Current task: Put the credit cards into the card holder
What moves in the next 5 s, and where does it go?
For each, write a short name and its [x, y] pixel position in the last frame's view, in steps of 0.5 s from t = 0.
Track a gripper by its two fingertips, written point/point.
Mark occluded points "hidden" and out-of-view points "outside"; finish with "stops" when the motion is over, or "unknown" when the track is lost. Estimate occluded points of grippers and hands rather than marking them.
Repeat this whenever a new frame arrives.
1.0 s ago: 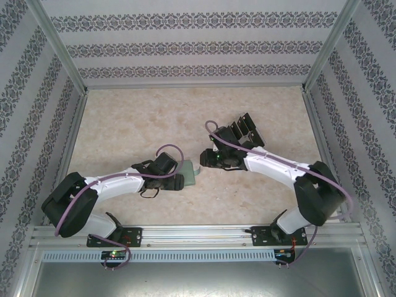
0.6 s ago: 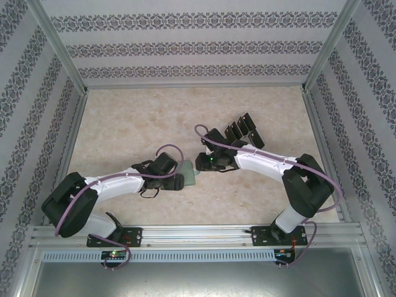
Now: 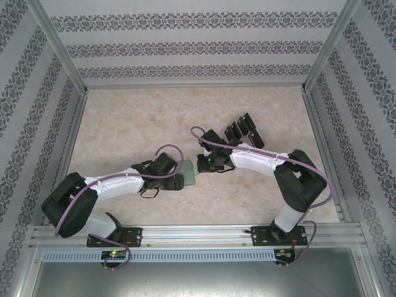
robot's left gripper: [161, 182]/[179, 183] [161, 182]/[179, 183] [161, 182]/[179, 183] [161, 182]/[179, 183] [161, 182]/[179, 183] [161, 182]/[179, 183] [161, 182]/[179, 183] [162, 182]/[179, 183] [162, 182]/[179, 183] [161, 181]/[181, 182] [132, 142]/[156, 139]
robot's right gripper: [200, 168]/[202, 168] [198, 168]/[198, 168] [188, 172]/[189, 172] [187, 174]/[187, 174] [186, 171]/[186, 171] [185, 171]/[185, 171] [184, 172]/[185, 172] [186, 172]/[186, 172] [185, 172]/[186, 172] [182, 154]/[192, 157] [237, 111]/[257, 119]

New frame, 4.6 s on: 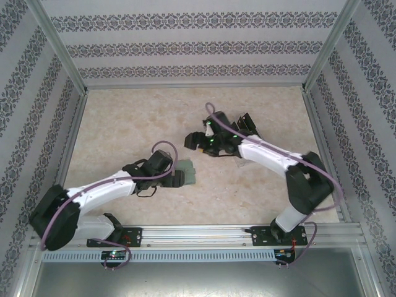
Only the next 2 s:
clear stand with black cards: [244, 140] [244, 140] [244, 140] [242, 139] [235, 137]
robot's left gripper: [160, 177]/[181, 178] [118, 138]/[142, 134] [99, 146]/[123, 142] [114, 143]/[135, 142] [117, 138]/[139, 138]
robot's right gripper: [186, 145]/[200, 150] [254, 114]/[276, 123] [286, 138]/[307, 149] [265, 137]/[287, 141] [260, 133]/[281, 136]

